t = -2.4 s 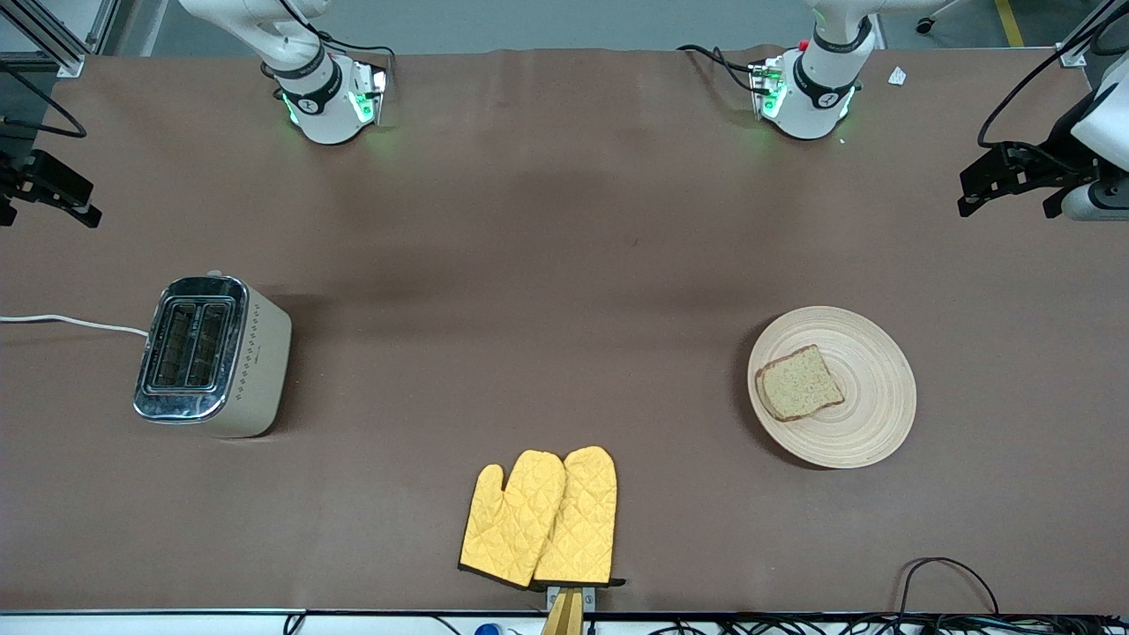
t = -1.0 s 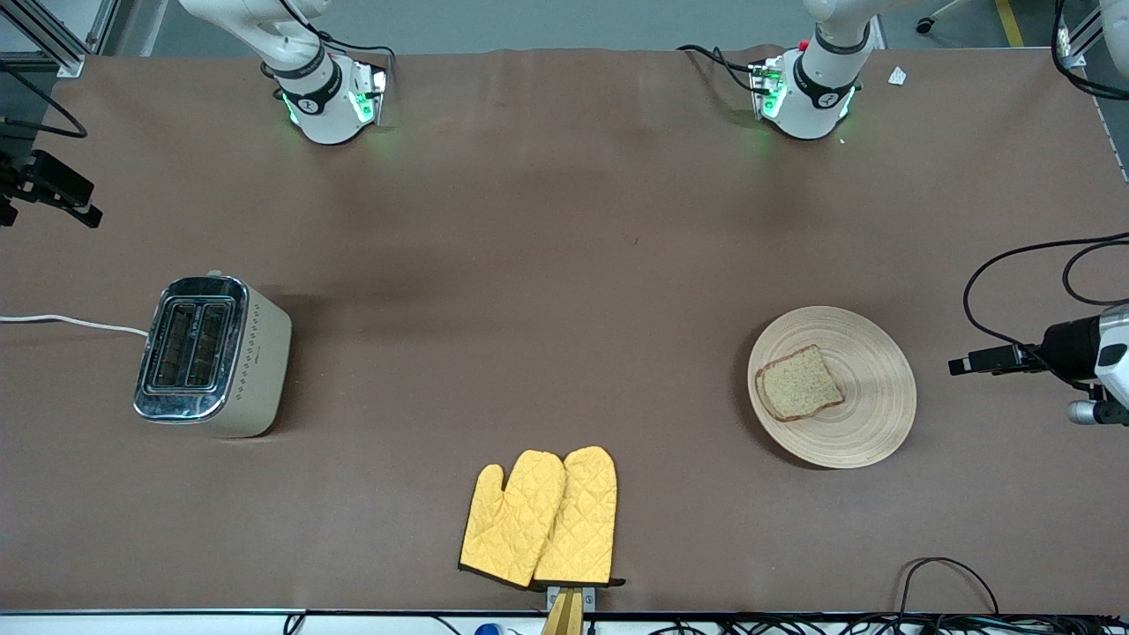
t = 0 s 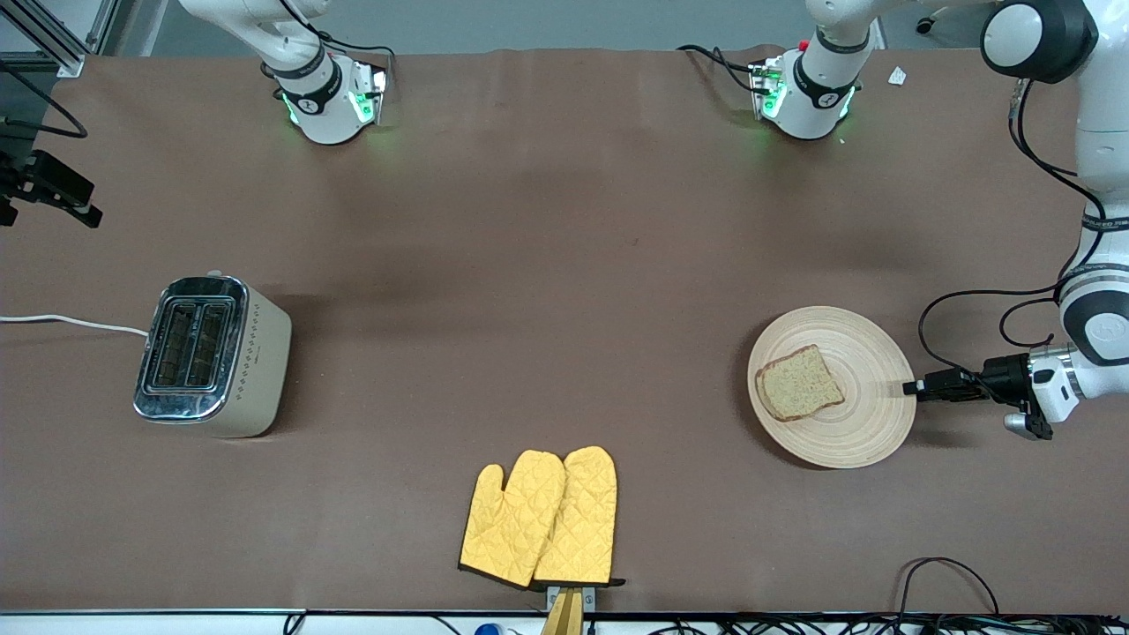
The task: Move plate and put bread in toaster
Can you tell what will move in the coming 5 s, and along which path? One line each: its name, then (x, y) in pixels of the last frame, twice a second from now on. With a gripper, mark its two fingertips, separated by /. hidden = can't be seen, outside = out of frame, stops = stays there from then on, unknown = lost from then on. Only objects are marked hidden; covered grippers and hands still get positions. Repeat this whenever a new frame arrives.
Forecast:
round wooden plate: (831, 386) (827, 386) (806, 380) (729, 365) (656, 344) (595, 329) (562, 322) stops
slice of bread: (799, 383) (796, 382) (774, 376) (696, 358) (623, 336) (563, 320) (532, 313) stops
robot's left gripper: (904, 391)/(917, 397) (897, 393)/(901, 395) (879, 387)/(882, 389) (804, 380)/(805, 382) (728, 360)/(730, 362) (652, 352)/(654, 354) (618, 342)/(620, 344) (628, 352)/(636, 361) (724, 405)/(743, 413) (801, 411)/(835, 416) (860, 383)/(916, 390)
robot's right gripper: (16, 219)/(96, 221) (16, 219)/(96, 221) (16, 219)/(96, 221) (16, 219)/(96, 221) (16, 219)/(96, 221) (16, 219)/(96, 221) (16, 219)/(96, 221) (17, 219)/(96, 221) (84, 231)/(156, 228) (237, 283)/(299, 283) (382, 323)/(435, 329)

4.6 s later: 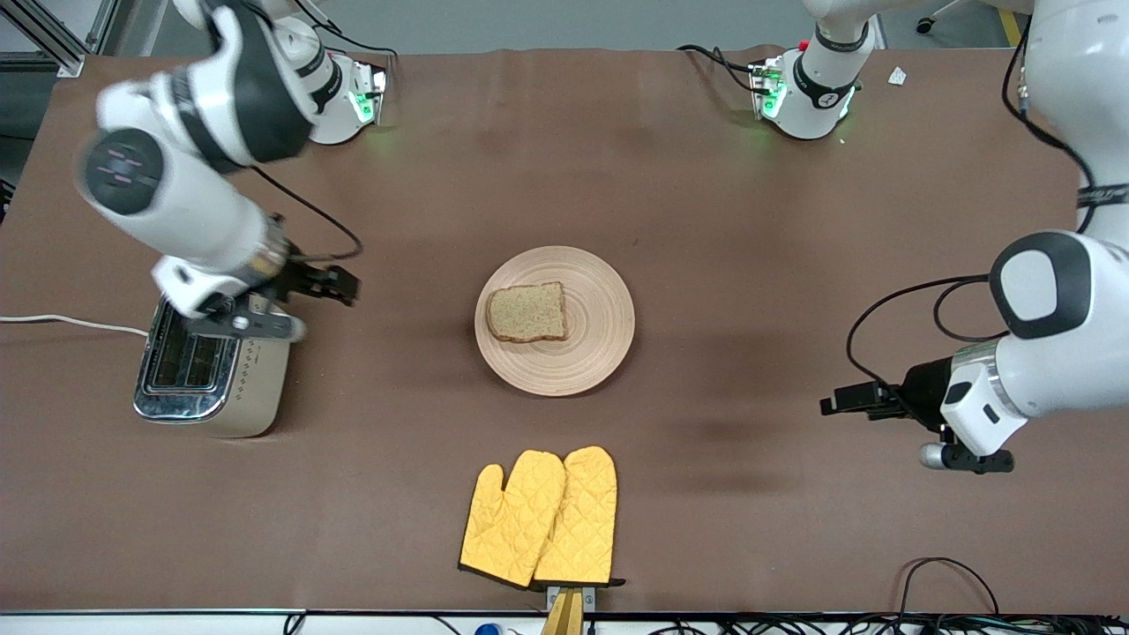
slice of bread: (526, 312) (526, 312) (526, 312) (526, 312) (526, 312) (526, 312) (520, 314) (512, 317) hidden (168, 323) (153, 325)
robot's left gripper: (824, 407)/(866, 413) (876, 368)/(937, 375) (945, 284)/(1023, 290) (981, 229)/(1065, 230) (958, 187)/(1036, 189) (955, 186)/(1032, 187) (957, 193)/(1034, 194) stops
robot's right gripper: (290, 298)/(350, 301) (406, 329)/(457, 336) (459, 323)/(503, 331) (471, 314)/(503, 319) (476, 312)/(501, 316) (489, 311)/(499, 313) (492, 310)/(493, 310) (458, 307)/(460, 307) (311, 321)/(313, 321) (166, 333)/(169, 333) (119, 331)/(122, 332)

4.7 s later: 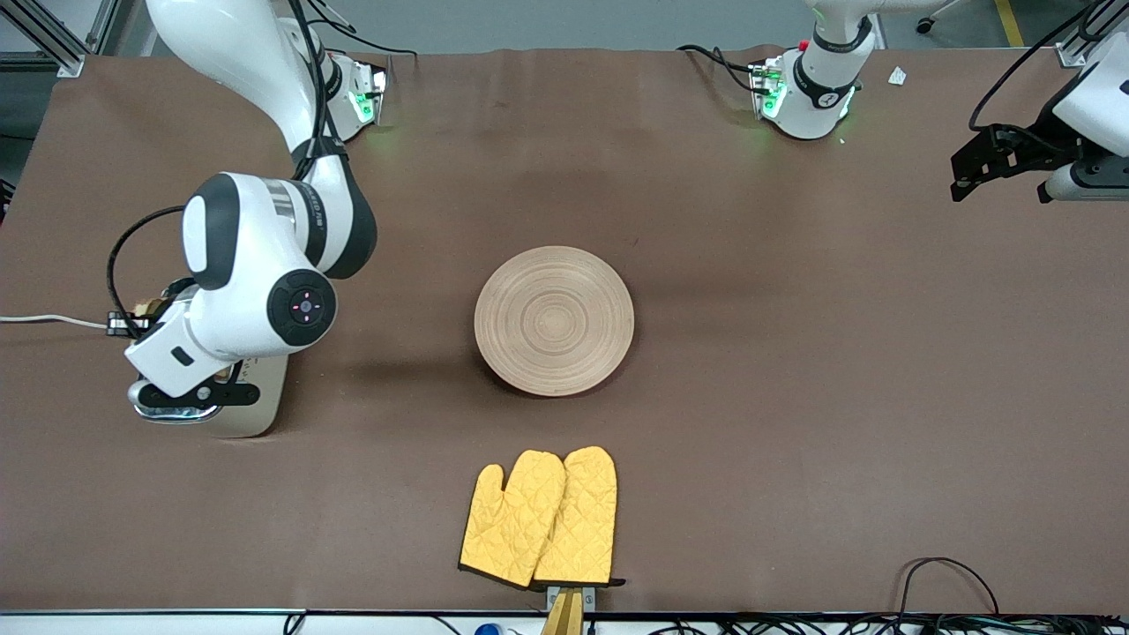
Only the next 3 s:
slice of bread: (162, 323) (147, 326) (165, 334) (194, 338) hidden (206, 349) (206, 349)
robot's right gripper: (138, 331)/(141, 332) (119, 333)/(122, 333) (135, 333)/(138, 333) (173, 336)/(178, 337) (167, 320)/(211, 335) (112, 282)/(182, 300) (68, 235)/(140, 248)

